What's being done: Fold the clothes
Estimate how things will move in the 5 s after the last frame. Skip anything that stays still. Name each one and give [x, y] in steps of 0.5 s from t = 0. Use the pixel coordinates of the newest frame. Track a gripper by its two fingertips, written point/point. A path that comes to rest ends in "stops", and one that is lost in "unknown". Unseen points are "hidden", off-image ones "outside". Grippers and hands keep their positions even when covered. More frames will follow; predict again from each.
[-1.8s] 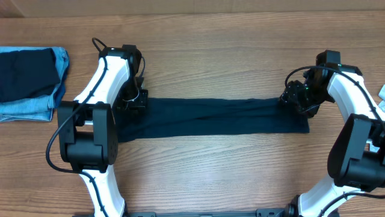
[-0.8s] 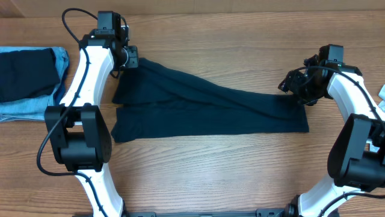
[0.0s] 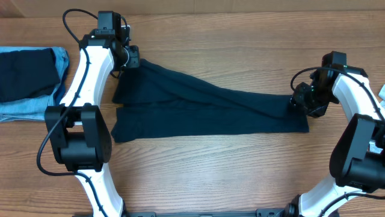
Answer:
dark navy shirt: [199, 108] [202, 106] [208, 101] [212, 97] stops
robot's left gripper: [131, 63]/[131, 63] [131, 64]/[131, 64] [131, 64]/[131, 64] [131, 64]/[131, 64] [128, 62]/[135, 61] [120, 56]/[140, 53] [117, 59]/[133, 52] [132, 58]/[142, 53] [140, 45]/[140, 45] [127, 62]/[137, 55] [117, 64]/[127, 56]
robot's right gripper: [290, 104]/[302, 112] [293, 91]/[294, 91] [304, 62]/[304, 63] [309, 54]/[310, 55] [303, 63]/[308, 66] [290, 69]/[305, 78] [284, 72]/[297, 82] [284, 73]/[296, 82] stops

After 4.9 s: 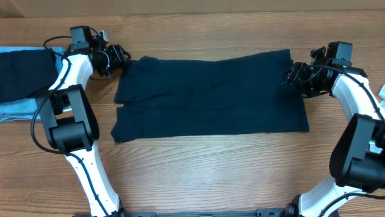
robot's left gripper: [119, 64]/[129, 56] [116, 66]/[127, 58] [128, 65]/[135, 61] [130, 52]/[133, 51] [130, 57]/[136, 54] [131, 59]/[132, 59] [134, 38]/[134, 38] [144, 61]/[144, 61] [141, 88]/[141, 88] [133, 94]/[138, 91] [135, 91]/[140, 89]
robot's right gripper: [284, 76]/[295, 84] [284, 75]/[295, 84] [284, 76]/[295, 84] [284, 76]/[295, 84] [284, 77]/[295, 85] [284, 77]/[295, 85] [284, 77]/[295, 85] [284, 78]/[295, 86] [284, 78]/[295, 86] [287, 64]/[300, 73] [283, 58]/[296, 65]

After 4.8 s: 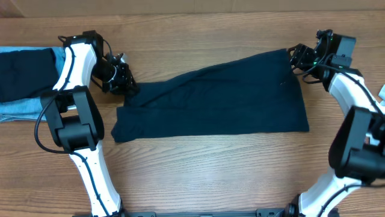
robot's right gripper: [289, 52]/[302, 60] [283, 57]/[295, 64] [283, 62]/[289, 65] [296, 57]/[296, 58] [293, 63]/[293, 63] [300, 79]/[303, 82] [303, 61]/[313, 69] [289, 64]/[298, 71] [286, 68]/[292, 73] [289, 59]/[289, 59] [295, 48]/[295, 48]

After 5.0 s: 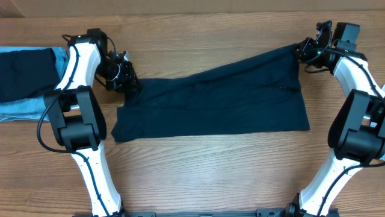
robot's left gripper: [136, 89]/[141, 87] [136, 89]/[141, 86] [136, 88]/[141, 86] [136, 88]/[141, 85] [136, 87]/[142, 85] [141, 82]/[149, 78] [154, 79]/[164, 79] [153, 81]/[154, 81] [151, 81]/[165, 83] [157, 92]/[157, 92] [155, 105]/[155, 105]
robot's right gripper: [295, 48]/[295, 48] [295, 41]/[295, 41] [301, 59]/[301, 59] [308, 72]/[308, 72] [310, 82]/[314, 85] [304, 69]/[310, 74] [297, 67]/[304, 72] stops

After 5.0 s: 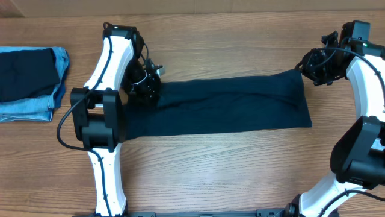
robot's left gripper: [155, 105]/[155, 105] [151, 105]/[157, 105] [161, 92]/[166, 93] [156, 90]/[159, 91] [154, 111]/[154, 111] [135, 78]/[147, 81] [146, 92]/[152, 92] [155, 104]/[158, 104] [155, 116]/[156, 116] [160, 93]/[165, 93] [159, 105]/[164, 105]

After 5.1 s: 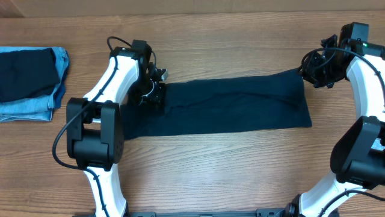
robot's right gripper: [297, 72]/[304, 77] [297, 73]/[304, 78] [294, 79]/[306, 88] [291, 91]/[306, 104] [290, 91]/[296, 103] [300, 96]/[301, 99] [304, 70]/[304, 70] [301, 41]/[301, 41] [299, 75]/[299, 75] [316, 85]/[323, 92] [304, 78]/[313, 86]

